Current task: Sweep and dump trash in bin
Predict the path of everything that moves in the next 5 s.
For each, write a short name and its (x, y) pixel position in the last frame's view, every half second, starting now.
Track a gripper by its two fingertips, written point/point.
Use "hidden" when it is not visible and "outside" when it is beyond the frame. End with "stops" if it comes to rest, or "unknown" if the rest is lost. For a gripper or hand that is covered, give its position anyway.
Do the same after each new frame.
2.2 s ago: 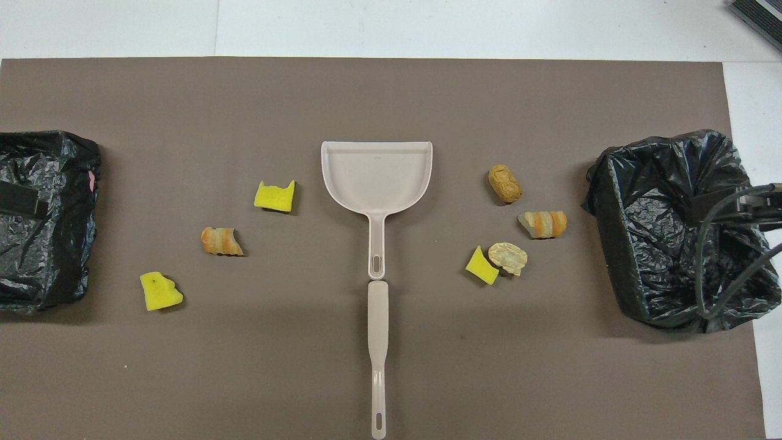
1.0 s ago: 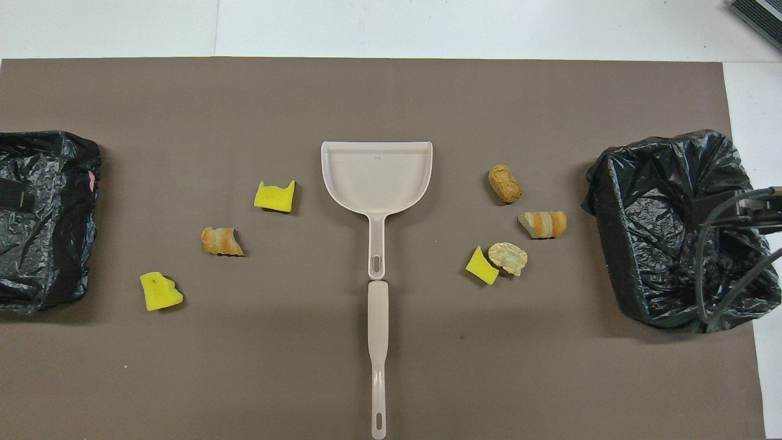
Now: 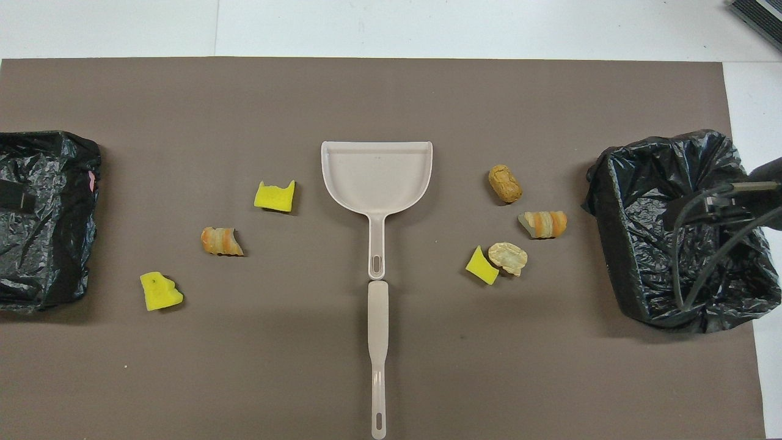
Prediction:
beige hand brush: (378, 359) (378, 359) (378, 359) (378, 359) (378, 359) (378, 359) (378, 359) (374, 359) (349, 349) (268, 320) (170, 297)
robot's left gripper: (26, 204)/outside (73, 207)/outside (163, 237)/(88, 229) (309, 291)/(246, 287) (378, 348)/(324, 344) (394, 386)/(346, 382) (391, 389)/(349, 386) (380, 390)/(367, 389) (359, 385)/(346, 385) (256, 335)/(241, 338) (180, 319)/(166, 326)
robot's right gripper: (724, 223)/(662, 223) (614, 206)/(560, 209) (557, 197)/(507, 201) (563, 203)/(511, 206) (556, 221)/(508, 227) (537, 222)/(491, 230) (537, 222)/(491, 230) (538, 224)/(492, 232) (537, 221)/(491, 229) (482, 213)/(434, 216) (406, 235)/(359, 236)

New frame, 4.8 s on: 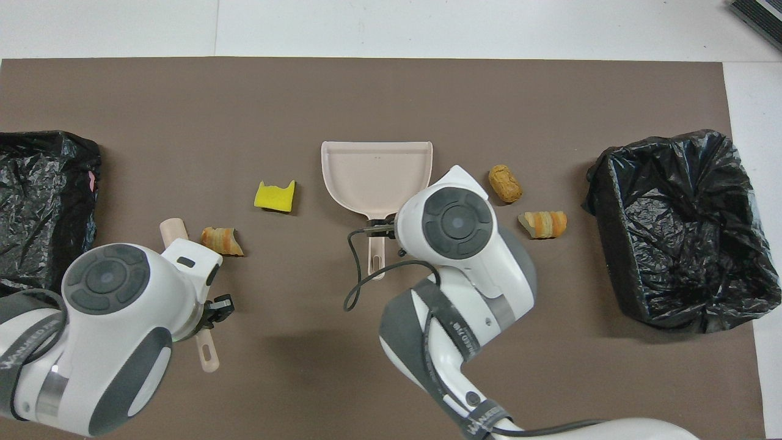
beige dustpan: (376, 205) (376, 205) (379, 204) (399, 194) (418, 186) (416, 194) (402, 206) (393, 210) stops
beige hand brush: (189, 295) (136, 302) (143, 325) (168, 288) (192, 255) (203, 249) (213, 252) (233, 258) (299, 265) (335, 258) (300, 282)
notched yellow-green sponge piece: (275, 197) (275, 197) (275, 197) (275, 197) (275, 197) (275, 197) (275, 197) (280, 197) (330, 195) (368, 192) (367, 191)
chunky yellow sponge piece: hidden (160, 291) (159, 301) (183, 266) (206, 234) (225, 228) (238, 233) (258, 240) (321, 247) (368, 236) (361, 236)
striped croissant piece: (221, 241) (221, 241) (221, 241) (226, 239) (233, 237) (250, 236) (262, 240) (281, 250) (319, 266) hidden (312, 249)
robot's left gripper: (206, 322)/(192, 328) (156, 327)/(142, 335) (164, 348)/(150, 356) (186, 314)/(173, 320) (206, 280)/(193, 284) (208, 276)/(195, 277) (214, 281)/(201, 280) (228, 286)/(216, 284) (303, 299)/(291, 296) (342, 276)/(329, 275) (309, 307)/(295, 309)
robot's right gripper: (431, 227)/(382, 228) (402, 236)/(357, 238) (391, 241)/(376, 242) (424, 235)/(409, 239) (475, 215)/(464, 227) (472, 201)/(468, 216) (450, 203)/(448, 217) (440, 202)/(439, 216) stops

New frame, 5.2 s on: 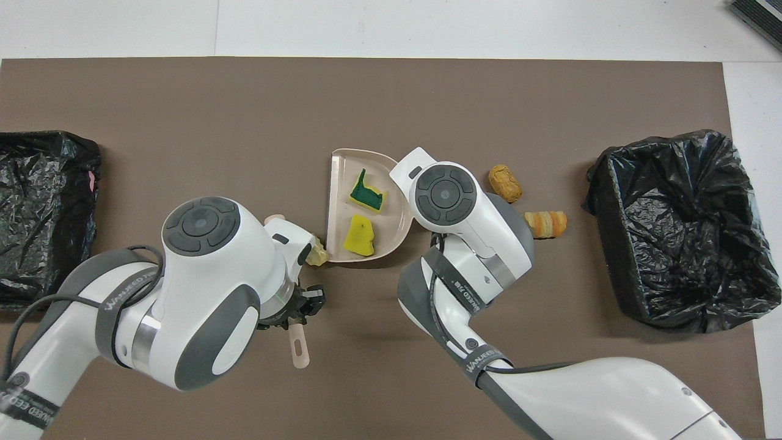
beige dustpan: (392, 205) (392, 205) (393, 207) (401, 218) (401, 219) (405, 216) (416, 207) (417, 209) (436, 203) (501, 190) (592, 181)
beige hand brush: (287, 291) (290, 297) (316, 281) (337, 252) (327, 262) (326, 267) (354, 282) (348, 325) (356, 385) (354, 392) (353, 391)
notched yellow-green sponge piece: (367, 191) (367, 191) (367, 192) (373, 201) (373, 202) (379, 198) (395, 189) (395, 191) (416, 184) (485, 164) (575, 152)
chunky yellow sponge piece: (359, 236) (359, 236) (361, 237) (372, 247) (373, 248) (380, 244) (400, 234) (401, 236) (422, 229) (497, 213) (590, 206)
striped croissant piece: (312, 249) (314, 245) (323, 238) (352, 228) (353, 224) (360, 222) (384, 215) (384, 217) (404, 210) (476, 194) (566, 185)
robot's left gripper: (302, 317)/(288, 321) (304, 323)/(292, 330) (329, 310)/(316, 313) (352, 278)/(339, 281) (338, 284)/(325, 288) (330, 294)/(317, 297) (368, 301)/(355, 303) (361, 350)/(347, 353) (364, 432)/(349, 433) stops
robot's right gripper: (439, 199)/(439, 214) (440, 199)/(439, 214) (441, 199)/(440, 214) (446, 204)/(447, 219) (446, 204)/(447, 219) (449, 204)/(450, 219) (465, 197)/(465, 212) (463, 201)/(462, 216) (481, 189)/(482, 205) (564, 165)/(566, 182) (664, 150)/(666, 168)

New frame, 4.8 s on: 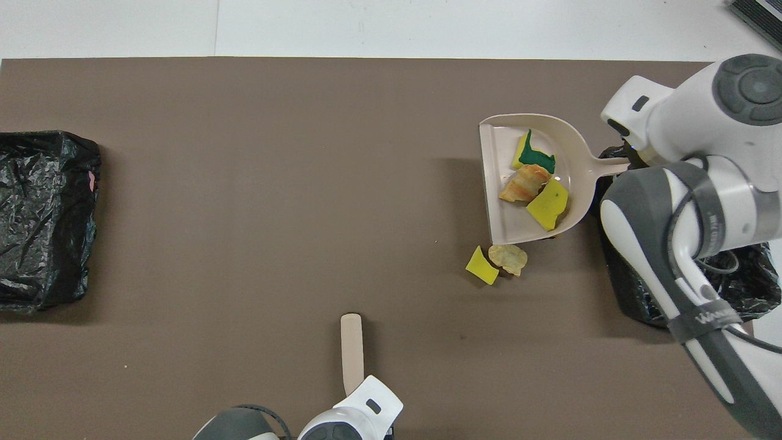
beige dustpan: (550, 180) (664, 183) (750, 210) (742, 215) (734, 219) (731, 220) (731, 215) (732, 213) (738, 207) (750, 205) (726, 201)
notched yellow-green sponge piece: (534, 153) (644, 152) (742, 178) (713, 186) (702, 202) (668, 203) (662, 204) (662, 204) (663, 203) (654, 212) (649, 216)
chunky yellow sponge piece: (547, 204) (664, 209) (767, 231) (734, 237) (724, 252) (709, 246) (708, 237) (704, 232) (698, 226) (692, 223) hidden
striped croissant piece: (524, 185) (637, 187) (736, 216) (674, 223) (643, 247) stops
robot's left gripper: (363, 428)/(350, 429) (361, 427)/(348, 428) (372, 417)/(337, 420) (357, 337)/(304, 338) (291, 283)/(227, 283) (199, 258)/(126, 255) (171, 243)/(97, 241) (113, 208)/(38, 207) (72, 215)/outside (60, 227)/outside (60, 226)/outside
robot's right gripper: (624, 156)/(626, 173) (749, 153)/(752, 172) outside outside outside outside outside outside outside outside outside

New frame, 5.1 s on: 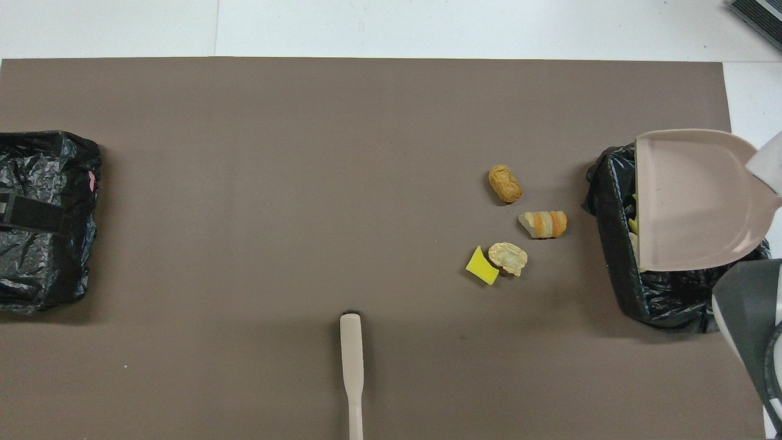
beige dustpan: (717, 200) (670, 166) (572, 166) (472, 186) (391, 197) (347, 201) stops
robot's right gripper: outside (767, 203)/(755, 220) (639, 228)/(622, 238) (502, 242)/(486, 246) (390, 251)/(374, 252) (354, 240)/(339, 240) (366, 236)/(323, 237) (382, 291)/(332, 293) (380, 380)/(331, 381) (382, 423)/(338, 422) (372, 428)/(343, 427)

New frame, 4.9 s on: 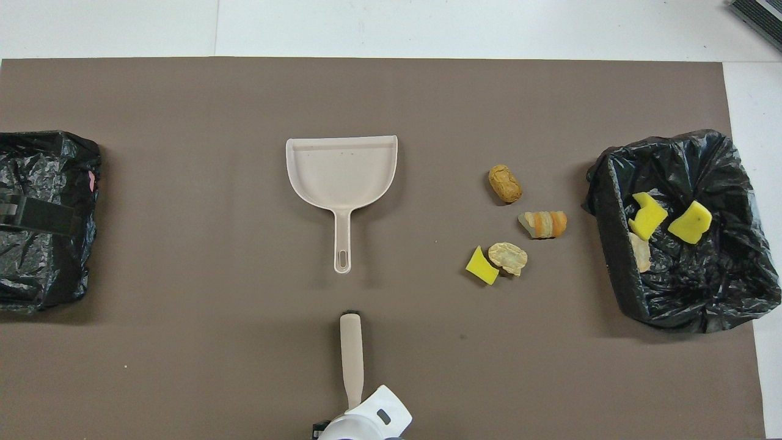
beige hand brush: (353, 391) (354, 391) (430, 330) (532, 270) (577, 249) (551, 255) (525, 261) (536, 238) (555, 198) (521, 211) (487, 241)
small brown bread roll: (505, 183) (505, 183) (505, 183) (505, 183) (505, 183) (497, 184) (486, 185) (486, 186) (486, 186) (469, 197) (427, 224)
orange-striped bread piece: (542, 224) (542, 224) (542, 224) (542, 224) (542, 224) (526, 229) (495, 239) (483, 243) stops
pale pastry piece: (507, 258) (507, 258) (507, 258) (507, 258) (507, 258) (498, 259) (480, 263) (472, 266) stops
small yellow sponge wedge: (481, 266) (481, 266) (481, 266) (481, 266) (481, 266) (475, 269) (461, 275) (455, 277) stops
robot's left gripper: (71, 226)/outside (88, 223)/(9, 213) (162, 191)/(91, 179) (323, 192)/(270, 192) (354, 215)/(309, 216) (363, 226)/(318, 225) (352, 227)/(331, 226) (345, 235)/(329, 233) (337, 246)/(322, 243) (334, 258)/(314, 253) (327, 255)/(313, 250)
robot's right gripper: (375, 425)/(342, 424) (362, 432)/(348, 432) (431, 378)/(416, 377) (539, 301)/(525, 300) (597, 273)/(583, 275) (574, 283)/(562, 287) (526, 299)/(515, 302) (567, 274)/(554, 277) (575, 223)/(563, 228) (545, 229)/(535, 237) (511, 258)/(502, 268)

